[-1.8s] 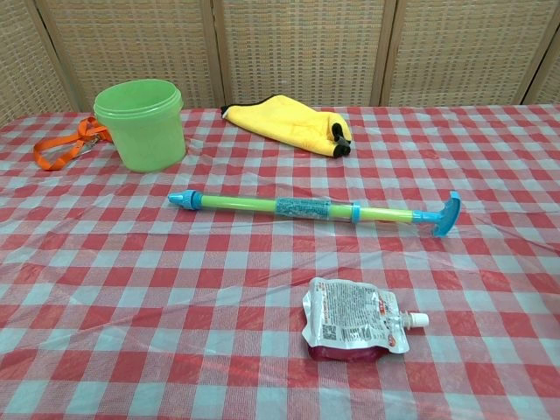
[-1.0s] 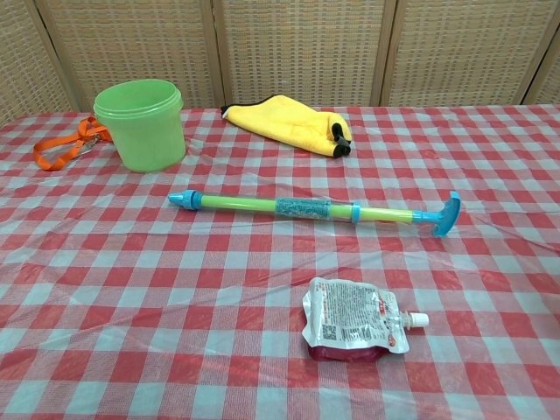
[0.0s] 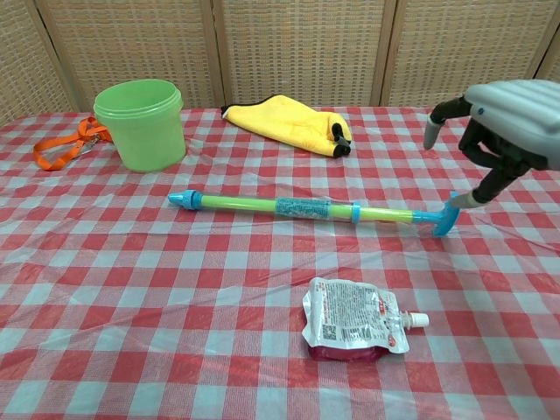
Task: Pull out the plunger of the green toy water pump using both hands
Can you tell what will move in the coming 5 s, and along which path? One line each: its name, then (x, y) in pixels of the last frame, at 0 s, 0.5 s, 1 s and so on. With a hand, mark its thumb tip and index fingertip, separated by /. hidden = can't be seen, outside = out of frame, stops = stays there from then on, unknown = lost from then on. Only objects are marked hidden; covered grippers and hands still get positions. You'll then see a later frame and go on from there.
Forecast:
green and blue toy water pump: (316, 209) (316, 209) (316, 209) (317, 209) (318, 210) (319, 210) (321, 200) (325, 196) stops
left robot hand: outside outside outside outside outside outside outside (11, 182)/(53, 102) (77, 188)/(109, 126) (165, 197)/(185, 155) (202, 205)/(217, 168)
right robot hand: (452, 202)/(428, 146) (407, 213)/(386, 170) (404, 220)/(390, 186) (402, 225)/(391, 199) (403, 228)/(393, 206) (405, 223)/(400, 205) (405, 204)/(402, 186) (407, 198)/(405, 180) (406, 197)/(404, 179) (406, 197)/(405, 179) (411, 198)/(409, 180)

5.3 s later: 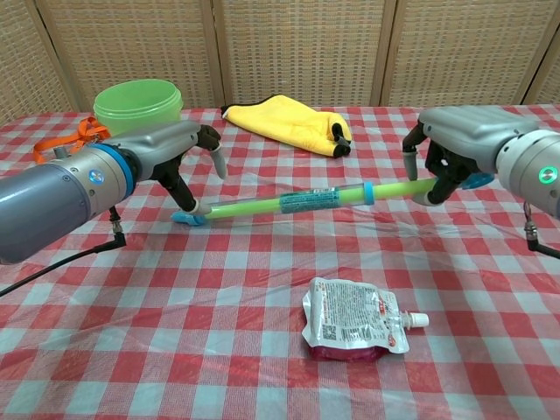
green and blue toy water pump: (333, 198) (333, 201) (335, 202) (333, 200) (321, 190) (304, 187) (289, 182) (288, 178) (295, 172) (305, 171) (318, 178)
left robot hand: (208, 210)/(223, 177) (218, 222)/(231, 191) (228, 231)/(240, 204) (229, 223)/(238, 202) (217, 211)/(225, 190) (185, 207)/(194, 185) (160, 207)/(167, 186) (143, 205)/(150, 186) (140, 201)/(145, 182) (143, 200)/(147, 181) (151, 205)/(158, 187)
right robot hand: (415, 199)/(413, 180) (415, 201)/(413, 183) (418, 203)/(416, 185) (418, 202)/(415, 183) (417, 194)/(414, 176) (410, 194)/(408, 177) (415, 184)/(414, 165) (428, 176)/(429, 158) (451, 167)/(453, 150) (469, 166)/(471, 149) (488, 175)/(491, 157)

